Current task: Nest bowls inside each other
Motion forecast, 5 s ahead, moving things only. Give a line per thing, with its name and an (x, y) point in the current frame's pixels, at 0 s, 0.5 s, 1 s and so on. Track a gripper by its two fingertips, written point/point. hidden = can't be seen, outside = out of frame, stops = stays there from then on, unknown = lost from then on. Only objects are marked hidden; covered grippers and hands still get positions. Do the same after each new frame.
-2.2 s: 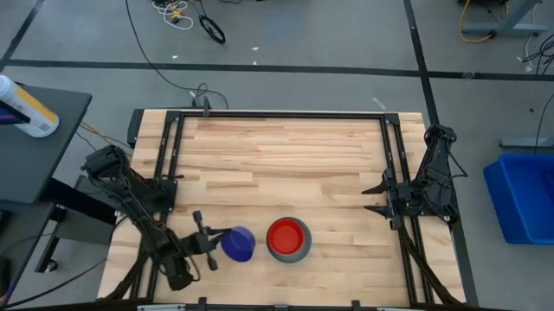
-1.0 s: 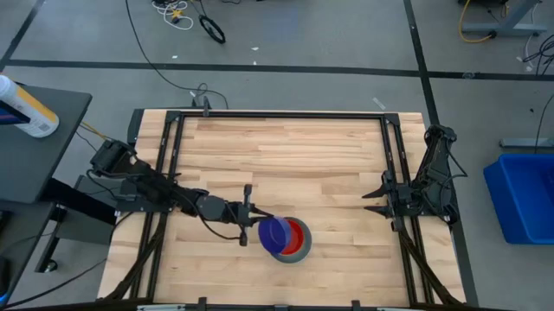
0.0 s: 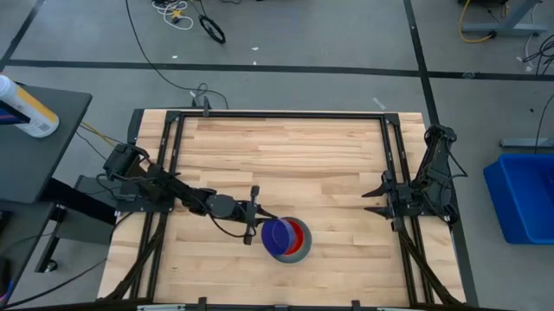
gray bowl: (288, 240) (280, 238) stops
robot's left gripper: (278, 218)/(278, 218) (278, 222)/(278, 222) (275, 222)/(275, 222) (276, 222)/(275, 223) (280, 218)/(277, 228) (279, 198)/(278, 216) (252, 178)/(254, 197) (215, 188)/(212, 208) (208, 189)/(205, 207) stops
robot's right gripper: (364, 208)/(362, 196) (364, 209)/(362, 195) (365, 209)/(362, 194) (365, 210)/(362, 193) (365, 210)/(362, 193) (364, 209)/(362, 195) (382, 222)/(375, 209) (410, 236)/(399, 225) (489, 252)/(478, 257) (431, 268)/(416, 263) (398, 258)/(383, 246)

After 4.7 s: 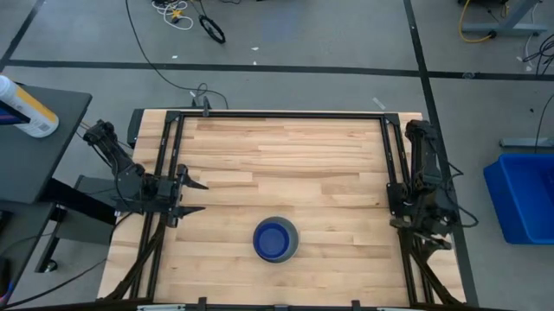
robot's left gripper: (208, 188)/(205, 207) (208, 188)/(205, 207) (208, 188)/(205, 207) (209, 189)/(206, 208) (209, 189)/(206, 207) (209, 190)/(206, 208) (213, 190)/(209, 209) (209, 193)/(204, 211) (212, 190)/(208, 208) (217, 181)/(214, 198) (219, 169)/(218, 185)
robot's right gripper: (420, 266)/(405, 259) (383, 250)/(370, 236) (355, 224)/(348, 210) (359, 217)/(351, 205) (355, 204)/(350, 193) (355, 202)/(350, 193) (354, 202)/(350, 193) (355, 203)/(350, 193) stops

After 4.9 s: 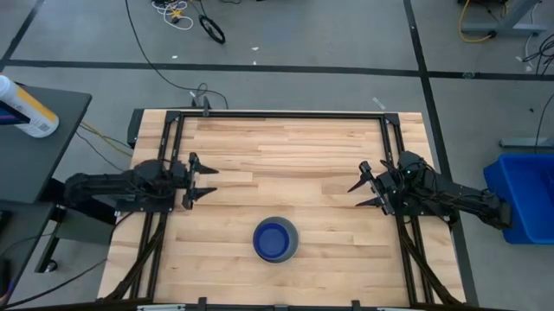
robot's right gripper: (356, 205)/(348, 192) (347, 190)/(344, 174) (343, 159)/(349, 147) (341, 160)/(346, 149) (344, 165)/(348, 156) (347, 181)/(347, 170) (345, 195)/(344, 186) (344, 181)/(345, 171) (348, 186)/(349, 174) stops

